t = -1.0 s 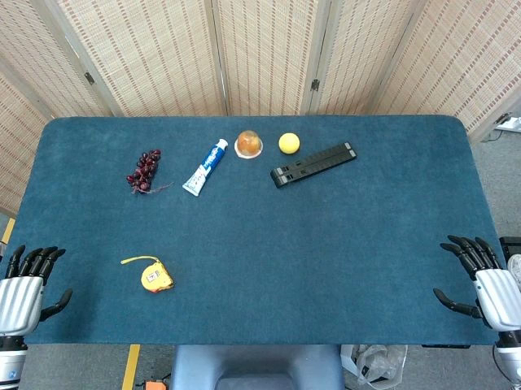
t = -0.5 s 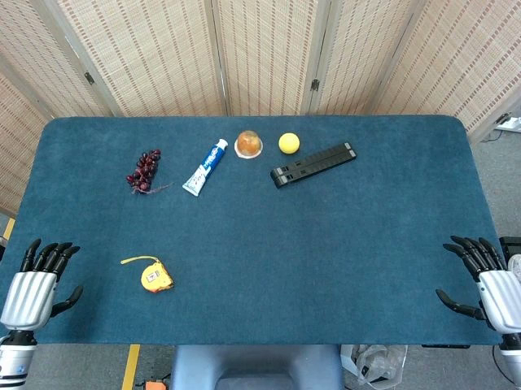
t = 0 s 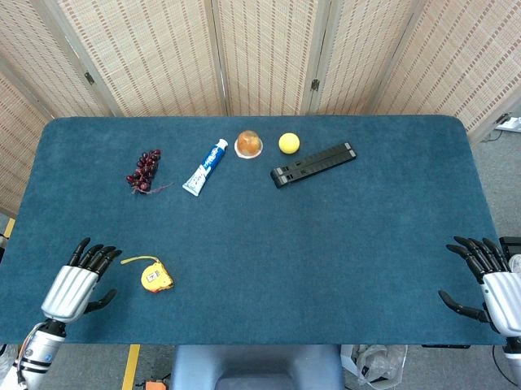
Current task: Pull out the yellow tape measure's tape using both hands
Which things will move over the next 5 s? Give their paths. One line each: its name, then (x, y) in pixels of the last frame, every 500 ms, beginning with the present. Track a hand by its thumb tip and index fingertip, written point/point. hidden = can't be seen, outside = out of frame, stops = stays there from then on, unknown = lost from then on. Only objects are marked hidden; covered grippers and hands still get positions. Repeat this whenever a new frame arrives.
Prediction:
yellow tape measure: (156, 277) (156, 277) (159, 276) (165, 272) (167, 268) (167, 268) (166, 268) (180, 261) (197, 256) (209, 257) (214, 258)
left robot hand: (115, 290)/(121, 252) (139, 293)/(155, 253) (148, 289)/(167, 251) (163, 284)/(182, 247) (157, 283)/(173, 245) (156, 281)/(168, 253) (159, 280)/(168, 254) (172, 274)/(182, 247) (189, 270)/(199, 242) (201, 271)/(211, 242) (206, 273)/(215, 243)
right robot hand: (439, 291)/(446, 246) (440, 290)/(447, 245) (440, 291)/(448, 245) (444, 291)/(452, 246) (446, 292)/(455, 246) (448, 292)/(457, 247) (447, 292)/(456, 247) (415, 284)/(416, 242) (356, 272)/(348, 238) (288, 267)/(278, 240) (258, 263)/(249, 241)

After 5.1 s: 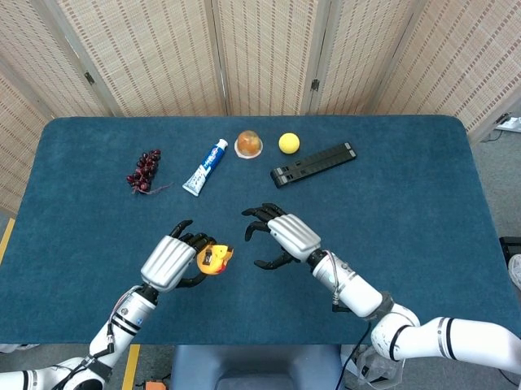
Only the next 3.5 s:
yellow tape measure: (214, 258) (218, 261) (220, 262) (218, 260) (216, 260) (211, 258) (201, 255) (190, 253)
left robot hand: (207, 273)/(216, 243) (210, 275)/(220, 246) (212, 276)/(222, 246) (210, 274)/(220, 245) (208, 273)/(218, 244) (203, 272)/(213, 243) (192, 270)/(202, 241) (181, 267)/(190, 239)
right robot hand: (255, 262)/(247, 241) (242, 263)/(235, 244) (237, 263)/(232, 246) (240, 264)/(237, 249) (240, 258)/(239, 250) (245, 251)/(245, 248) (270, 249)/(270, 245) (315, 246)/(314, 242)

